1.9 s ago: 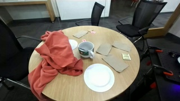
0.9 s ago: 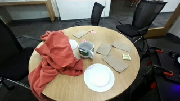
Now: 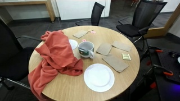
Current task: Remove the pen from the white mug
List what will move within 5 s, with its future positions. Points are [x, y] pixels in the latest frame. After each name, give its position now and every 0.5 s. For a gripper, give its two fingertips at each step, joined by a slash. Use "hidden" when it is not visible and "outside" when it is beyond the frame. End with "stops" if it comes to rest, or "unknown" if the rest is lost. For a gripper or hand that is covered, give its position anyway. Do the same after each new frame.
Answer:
gripper: outside outside outside [96, 2]/[105, 5] [93, 15]/[103, 19] [88, 25]/[97, 30] [89, 30]/[98, 35] [87, 34]/[95, 40] [85, 39]/[91, 43] [84, 41]/[89, 45] [85, 44]/[89, 47]

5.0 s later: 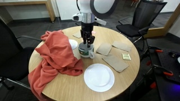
green-capped marker pen: [84, 50] [84, 50] [84, 50] [83, 48] [83, 41] [84, 30] [88, 24] [92, 25] [91, 29] [90, 32] [91, 34]
gripper: [85, 44]/[89, 47] [83, 45]/[87, 49] [81, 48]/[84, 50] [81, 48]/[82, 49] [80, 41]/[80, 42] [81, 28]/[82, 29] [86, 21]/[87, 22] [90, 23]/[91, 24] [88, 27]/[89, 28] [87, 31]/[87, 31] [89, 33]/[89, 33]

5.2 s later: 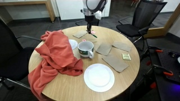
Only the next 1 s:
green-capped marker pen: [92, 34] [92, 39] [92, 39]
gripper: [90, 33]/[90, 34] [91, 33]/[90, 36] [91, 30]/[89, 34]

